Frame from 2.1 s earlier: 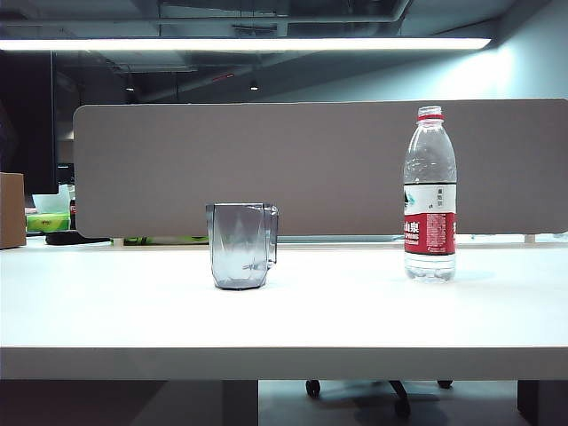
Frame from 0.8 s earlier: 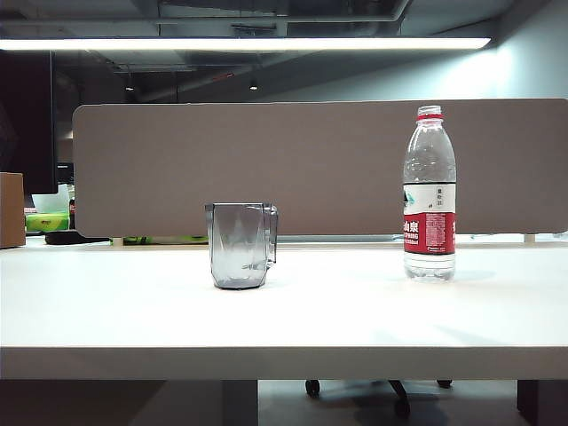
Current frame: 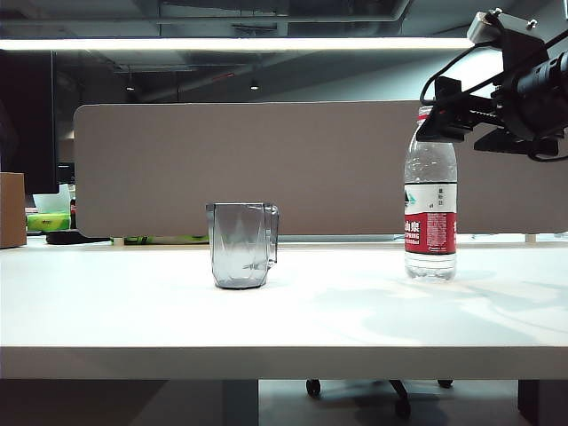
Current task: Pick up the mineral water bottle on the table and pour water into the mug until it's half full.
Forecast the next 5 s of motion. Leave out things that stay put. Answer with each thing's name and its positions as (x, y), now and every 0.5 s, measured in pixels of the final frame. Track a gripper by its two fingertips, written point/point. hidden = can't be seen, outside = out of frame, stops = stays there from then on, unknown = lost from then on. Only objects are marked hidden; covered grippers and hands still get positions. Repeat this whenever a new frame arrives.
clear water bottle with red label: (430, 195) (430, 195) (430, 195) (430, 195) (421, 191) (391, 179) (361, 153) (355, 157) (358, 167) (343, 165) (343, 167)
robot's right gripper: (423, 139)/(478, 148) (420, 172)/(476, 178) (409, 191)/(462, 195) (398, 206)/(449, 211) (406, 213)/(432, 216) (375, 205)/(402, 202) (335, 171)/(359, 155) (355, 191)/(371, 167) (360, 195)/(369, 168) (347, 193)/(352, 164) (349, 193)/(348, 163)

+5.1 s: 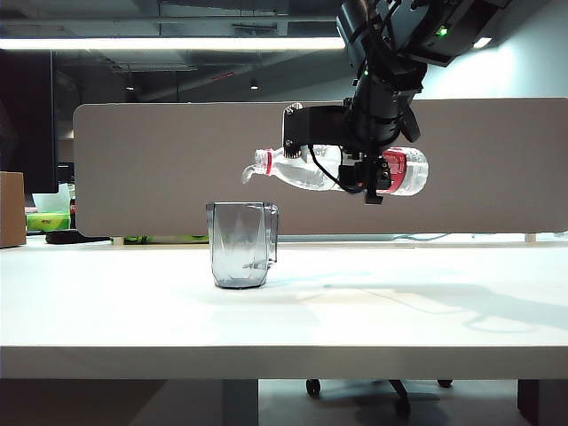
clear water bottle with red label: (343, 168) (350, 167) (357, 167) (359, 165) (360, 164) (358, 162) (345, 159) (337, 162) (360, 171) (360, 195) (361, 196)
robot's right gripper: (352, 192)/(350, 163) (363, 190)/(360, 161) (367, 189)/(363, 160) (370, 189)/(365, 159) (373, 187)/(368, 157) (370, 186)/(364, 156) (361, 181)/(358, 150) (323, 193)/(349, 178) (338, 185)/(372, 187) (329, 205)/(377, 210) (339, 205)/(398, 211)

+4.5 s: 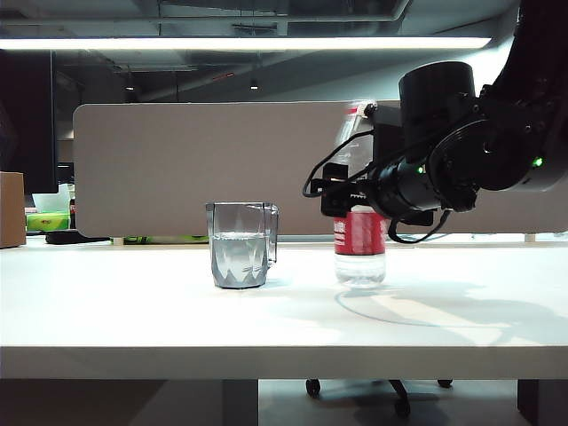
robot's right gripper: (329, 205)/(377, 210) (338, 205)/(397, 211) (421, 144)/(421, 145) (402, 127)/(403, 127) (406, 124)/(407, 125) (530, 53)/(531, 53) outside outside outside outside outside

